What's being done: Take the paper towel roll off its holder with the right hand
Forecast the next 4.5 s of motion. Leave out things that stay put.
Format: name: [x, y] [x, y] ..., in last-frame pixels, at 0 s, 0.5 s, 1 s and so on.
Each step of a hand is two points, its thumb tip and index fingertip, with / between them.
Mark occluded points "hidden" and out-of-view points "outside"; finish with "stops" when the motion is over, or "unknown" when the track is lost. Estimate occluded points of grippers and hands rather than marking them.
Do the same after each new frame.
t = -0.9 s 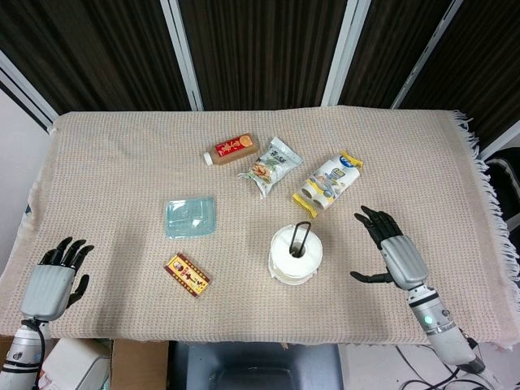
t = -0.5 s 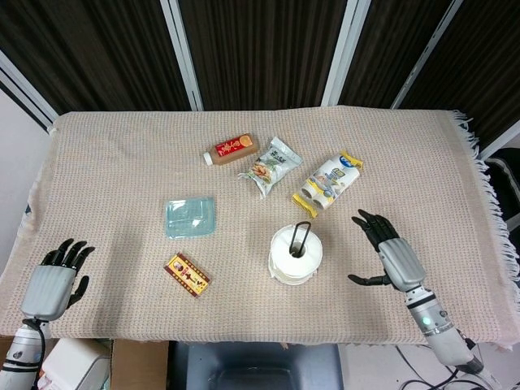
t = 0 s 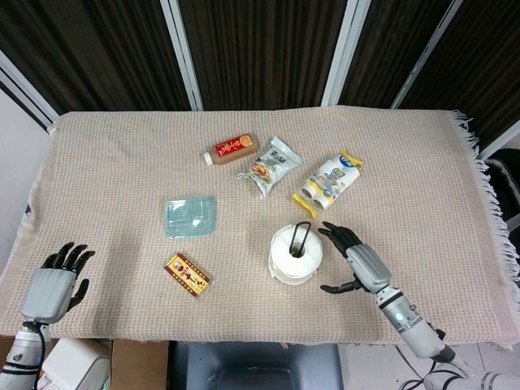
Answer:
white paper towel roll: [294, 254] [294, 253] [294, 249] [296, 245] [297, 236] [326, 224] [369, 236] [356, 259] [359, 268] [359, 268]
right robot hand: [321, 287]/[318, 230] [300, 276]/[300, 220] [296, 268]/[297, 221] [297, 262]/[297, 226] [301, 259]/[303, 214] [333, 259]/[340, 203] [370, 266]/[378, 218] [356, 280]/[359, 234] [360, 284]/[366, 225] [375, 270]/[385, 208]

